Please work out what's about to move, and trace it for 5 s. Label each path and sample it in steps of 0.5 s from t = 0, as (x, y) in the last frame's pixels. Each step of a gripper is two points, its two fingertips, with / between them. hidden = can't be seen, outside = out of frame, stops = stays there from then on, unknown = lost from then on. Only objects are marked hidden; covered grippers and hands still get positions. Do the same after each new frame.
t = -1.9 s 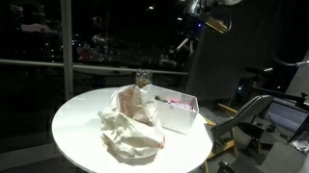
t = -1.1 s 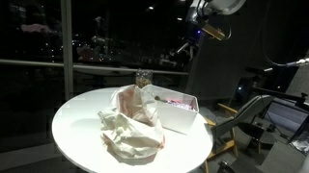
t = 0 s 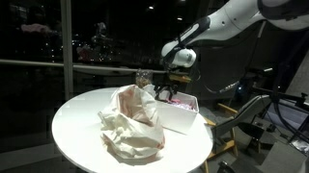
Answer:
brown plush toy with orange hat: (160, 106) hidden hidden (154, 95) (161, 85) (170, 79) (190, 86) (181, 98) (160, 105) (136, 98) (135, 103)
gripper: (170, 100)/(158, 99) (162, 107)/(151, 107) (160, 107)/(155, 108) (160, 92)/(159, 92) (171, 74)/(169, 74) (182, 64)/(180, 63) (201, 66)/(200, 66) (193, 80)/(192, 80) (169, 85)/(168, 85) (145, 80)/(144, 80) (144, 87)/(143, 87)

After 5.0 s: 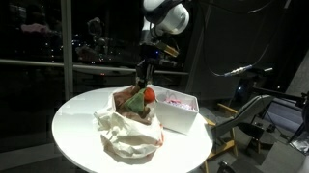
brown plush toy with orange hat: (135, 103) (135, 115) (131, 118) (126, 120) (128, 125) stops
white and red plastic bag: (130, 124) (129, 126) (125, 125) (122, 125) (124, 127) stops
gripper: (144, 87)/(143, 87) (146, 101)/(145, 101) (137, 105)/(136, 105) (131, 103)/(128, 104) (136, 93)/(128, 95) (159, 76)/(148, 75) (169, 93)/(158, 91) (168, 107)/(157, 105) (158, 115)/(148, 114) (158, 120)/(148, 119) (160, 126)/(152, 125)

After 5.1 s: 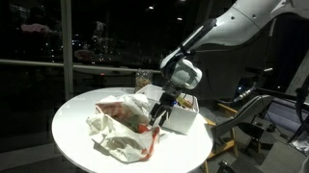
gripper: (160, 126)/(152, 126) (155, 124)/(146, 124) (150, 125)/(142, 127) (145, 127)/(141, 128) (145, 125)/(140, 127) (146, 119)/(138, 121) (145, 121)/(142, 122) (154, 123)/(153, 123) (165, 119)/(163, 119) (162, 106)/(160, 106) (164, 98)/(158, 98)

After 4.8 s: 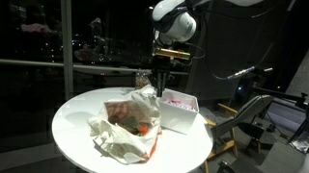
purple checkered cloth: (179, 110) (179, 110) (179, 110) (179, 110) (179, 110) (178, 111) (177, 113) (177, 108) (174, 92) (171, 75) (166, 65)
gripper: (161, 97)/(159, 97) (169, 96)/(158, 96) (178, 85)/(164, 81) (183, 91)/(170, 88) (182, 107)/(169, 104) (183, 113)/(170, 112) (179, 117)/(173, 117) (175, 109)/(174, 109) (177, 83)/(176, 82) (177, 52)/(176, 52) (176, 15)/(175, 15)

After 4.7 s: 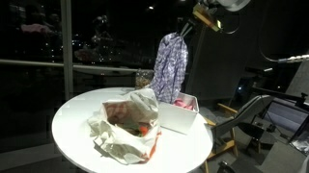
white and red plastic bag: (127, 126) (127, 126) (127, 126) (127, 126) (127, 126) (127, 126) (127, 126) (127, 127) (126, 129) (125, 130) (125, 132)
purple checkered cloth: (170, 69) (164, 63) (159, 58) (153, 61) (151, 81) (139, 94) (131, 94) (119, 82) (122, 88) (126, 96) (130, 104)
gripper: (177, 40)/(176, 40) (175, 3)/(174, 3) outside (159, 5)/(158, 4) (156, 28)/(155, 27) (141, 47)/(141, 47) (124, 46)/(124, 45) (115, 29)/(114, 28) (123, 30)/(122, 30) (129, 36)/(129, 36) (142, 71)/(142, 71)

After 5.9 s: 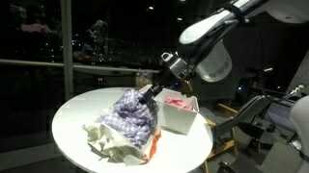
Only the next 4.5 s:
purple checkered cloth: (130, 118) (133, 121) (132, 122) (133, 123) (136, 126) (142, 123) stops
gripper: (141, 102)/(141, 103) (152, 119)/(152, 119) (142, 123)/(142, 123) (133, 129)/(133, 130) (133, 145)/(132, 146) (147, 131)/(142, 138) (158, 116)/(148, 125) (148, 100)/(136, 103) (144, 103)/(132, 105) (143, 104)/(130, 105)

